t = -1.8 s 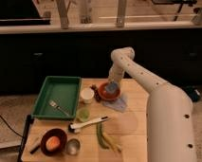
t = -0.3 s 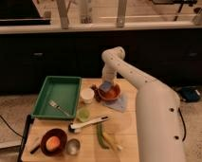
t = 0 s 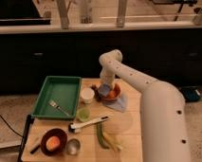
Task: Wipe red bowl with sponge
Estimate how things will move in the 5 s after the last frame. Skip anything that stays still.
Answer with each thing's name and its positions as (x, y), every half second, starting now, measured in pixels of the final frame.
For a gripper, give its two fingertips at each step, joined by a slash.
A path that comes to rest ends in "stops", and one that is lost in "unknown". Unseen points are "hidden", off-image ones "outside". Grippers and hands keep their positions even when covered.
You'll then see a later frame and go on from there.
blue sponge: (104, 90) (114, 94) (113, 90) (108, 91) (106, 93) (111, 94) (111, 89) (105, 89) (105, 93) (110, 94) (110, 91)
robot's right gripper: (106, 88)/(104, 87) (115, 91)/(113, 91) (114, 88)/(113, 87) (107, 86)/(105, 86) (107, 91)/(105, 90) (112, 92)/(110, 92) (112, 86)/(110, 86) (104, 87)/(103, 86) (104, 91)/(102, 91) (110, 92)/(108, 92) (113, 87)/(112, 87)

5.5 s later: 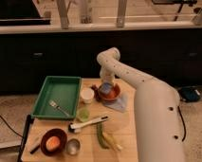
blue sponge: (106, 88) (104, 91) (106, 94) (112, 92) (111, 89) (108, 88) stops
robot's right gripper: (106, 86)/(105, 86) (102, 88)/(101, 88) (105, 92)/(103, 92) (113, 90)/(112, 90) (112, 86)/(110, 86) (107, 86)/(106, 85) stops

